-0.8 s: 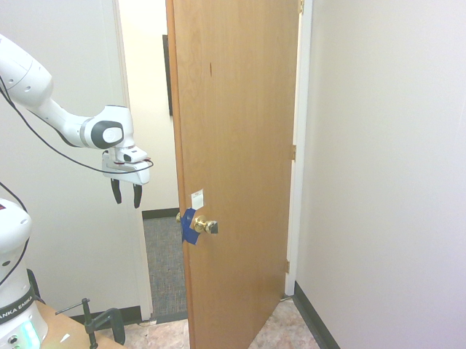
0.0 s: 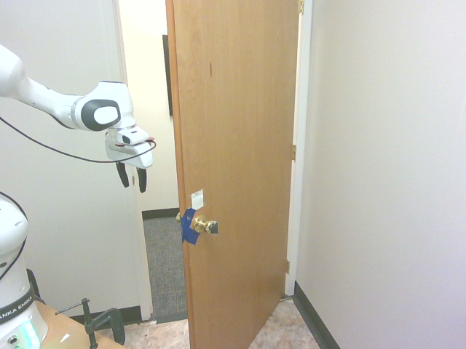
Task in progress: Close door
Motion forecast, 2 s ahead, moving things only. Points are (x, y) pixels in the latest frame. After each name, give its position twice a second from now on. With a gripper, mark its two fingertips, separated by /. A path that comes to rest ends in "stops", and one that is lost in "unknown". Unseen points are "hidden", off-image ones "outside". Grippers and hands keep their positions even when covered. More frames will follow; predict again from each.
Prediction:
wooden door: (234, 164) (234, 164) (234, 164) (226, 161) (214, 158)
robot gripper: (127, 187)/(143, 192) (162, 199)/(176, 210) (188, 204)/(200, 219) (181, 196)/(192, 209) (157, 187)/(169, 197)

